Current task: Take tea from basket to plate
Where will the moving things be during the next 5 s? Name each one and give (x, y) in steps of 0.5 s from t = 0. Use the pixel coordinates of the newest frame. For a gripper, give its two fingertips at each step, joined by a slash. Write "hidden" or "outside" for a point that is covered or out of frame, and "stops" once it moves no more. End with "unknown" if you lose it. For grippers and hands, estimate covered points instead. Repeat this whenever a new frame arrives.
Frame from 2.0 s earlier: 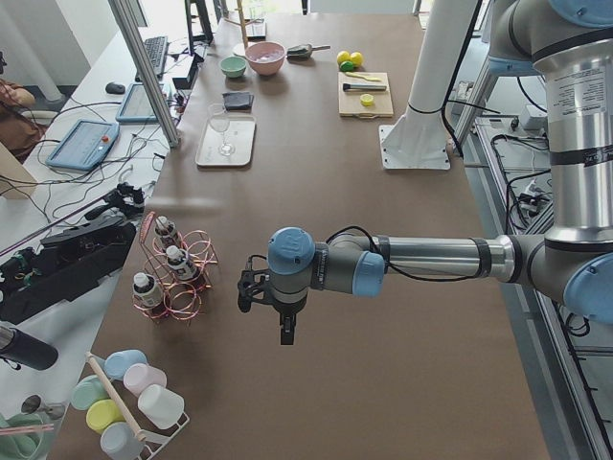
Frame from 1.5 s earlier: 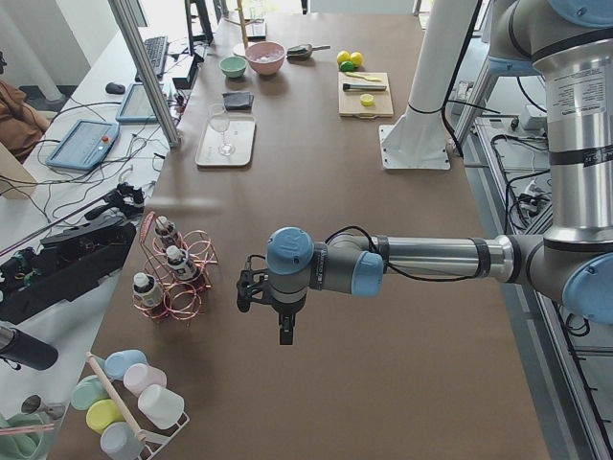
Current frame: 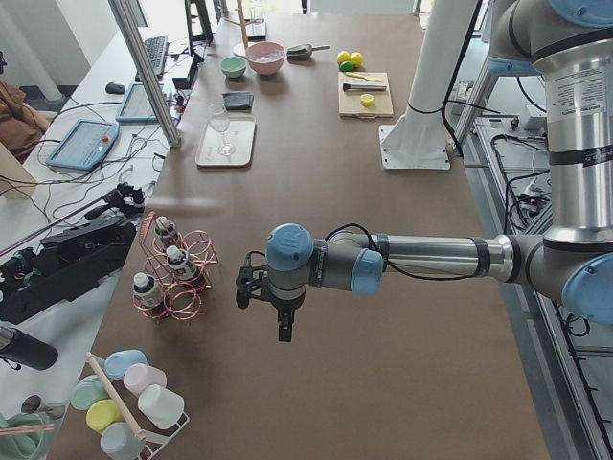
robot's left gripper: (285, 335)/(287, 300) (285, 334)/(287, 299) (285, 334)/(287, 299) (285, 334)/(287, 299) (284, 333)/(287, 299) (280, 326)/(273, 292) (258, 299)/(236, 273) (225, 267)/(193, 249) (190, 246)/(154, 234) (166, 235)/(129, 224) (165, 235)/(130, 223)
robot's right gripper: (304, 16)/(304, 7) (304, 16)/(304, 7) (300, 15)/(299, 7) (289, 24)/(284, 18) (281, 39)/(271, 35) (281, 45)/(267, 43) (281, 46)/(265, 42) (279, 48)/(262, 44) (292, 56)/(273, 53) (299, 62)/(278, 60) (296, 64)/(274, 62)

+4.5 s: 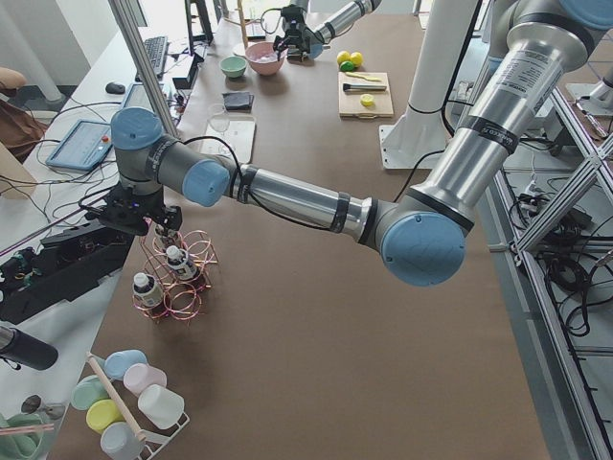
copper wire basket: (177, 272) (177, 272) (177, 272) (177, 272) (177, 273) (176, 274) (197, 255) (235, 222) (266, 190) (293, 160) (301, 147)
white-capped tea bottle: (170, 239) (170, 239) (170, 239) (170, 239) (170, 239) (169, 238) (187, 222) (220, 195) (250, 167) (278, 138) (289, 126)
white-capped tea bottle: (185, 267) (185, 267) (185, 267) (185, 267) (185, 268) (185, 267) (207, 249) (246, 218) (277, 187) (304, 157) (312, 145)
white-capped tea bottle: (150, 294) (150, 294) (150, 294) (150, 294) (150, 296) (149, 296) (173, 277) (215, 244) (249, 211) (277, 178) (285, 164)
robot's left gripper: (166, 235)/(129, 224) (165, 235)/(130, 223) (162, 239)/(131, 228) (161, 239)/(133, 230) (154, 236)/(143, 232) (147, 236)/(138, 233) (169, 222)/(159, 219) (216, 182)/(207, 180) (266, 140)/(258, 139) (286, 113)/(279, 112) (297, 103)/(291, 102)
robot's right gripper: (299, 61)/(279, 60) (296, 64)/(274, 61) (304, 72)/(282, 71) (308, 75)/(286, 75) stops

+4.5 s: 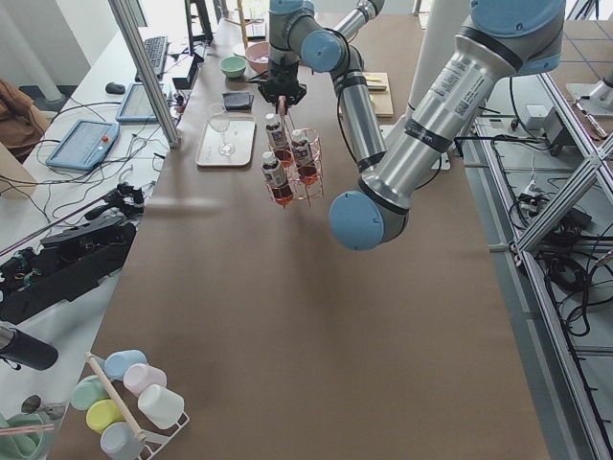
copper wire basket: (293, 160) (301, 147) (309, 135) (310, 132) (311, 130) stops
white-capped tea bottle: (278, 138) (288, 126) (298, 116) (298, 113) (299, 111) stops
white-capped tea bottle: (304, 157) (312, 145) (319, 134) (320, 130) (320, 126) stops
white-capped tea bottle: (277, 178) (285, 164) (292, 151) (294, 148) (296, 144) stops
robot's left gripper: (285, 114)/(278, 113) (297, 103)/(291, 103) (306, 94)/(300, 94) (306, 86)/(300, 86) stops
robot's right gripper: (311, 74)/(290, 74) (311, 74)/(290, 74) (312, 73)/(291, 74) (315, 72)/(294, 72) (315, 72)/(294, 72) (315, 72)/(294, 72) (314, 72)/(293, 72) (312, 76)/(291, 76) (312, 86)/(291, 85) (306, 90)/(285, 89) (303, 91)/(282, 90)

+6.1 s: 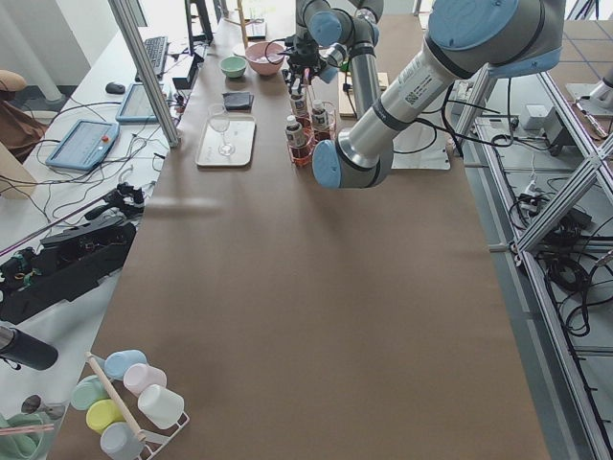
copper wire basket: (312, 127) (312, 127) (311, 127) (301, 132) (289, 138) (275, 148) (238, 190) (202, 232) (187, 254) (182, 265) (180, 272)
white-capped tea bottle: (300, 108) (297, 96) (295, 84) (269, 75) (238, 67) (211, 61) (219, 79) (226, 97) (229, 106) stops
white-capped tea bottle: (321, 123) (320, 123) (320, 124) (311, 129) (299, 136) (285, 146) (249, 186) (213, 227) (197, 248) (193, 259) (191, 267)
white-capped tea bottle: (297, 140) (297, 140) (298, 141) (287, 147) (275, 154) (259, 165) (219, 209) (178, 252) (161, 275) (155, 286) (150, 295)
robot's left gripper: (309, 85)/(303, 84) (309, 85)/(303, 85) (309, 86)/(303, 85) (308, 86)/(302, 86) (299, 88)/(293, 87) (273, 104)/(266, 103) (232, 141)/(225, 141) (181, 191)/(172, 190) (164, 220)/(155, 219) (160, 229)/(152, 228) (154, 238)/(146, 237)
robot's right gripper: (298, 92)/(290, 92) (296, 83)/(289, 83) (290, 57)/(282, 57) (275, 29)/(267, 28) (232, 24)/(225, 22) (201, 35)/(197, 32) (203, 57)/(200, 53) (216, 80)/(213, 76) (221, 86)/(217, 83) stops

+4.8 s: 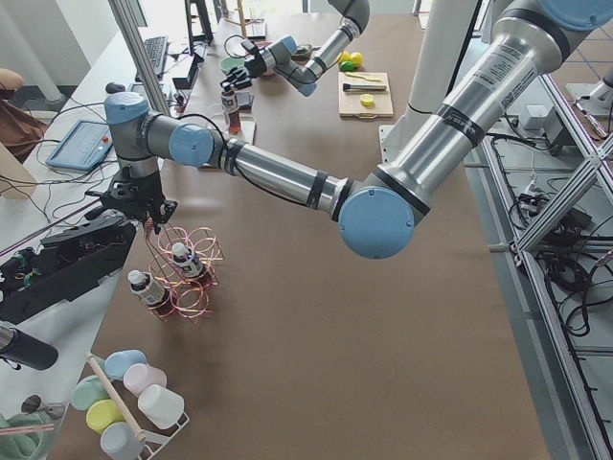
robot's left gripper: (158, 234)/(149, 233) (155, 240)/(140, 237) (166, 234)/(130, 225) (210, 242)/(179, 227) (242, 270)/(217, 250) (263, 313)/(253, 282) (271, 320)/(272, 288) (277, 317)/(283, 285) (280, 320)/(285, 287) stops
robot's right gripper: (223, 89)/(220, 85) (226, 89)/(219, 81) (226, 81)/(216, 70) (228, 73)/(216, 63) (240, 64)/(230, 56) (278, 55)/(270, 49) (295, 38)/(292, 32) (305, 25)/(307, 18) (311, 18)/(313, 10) stops

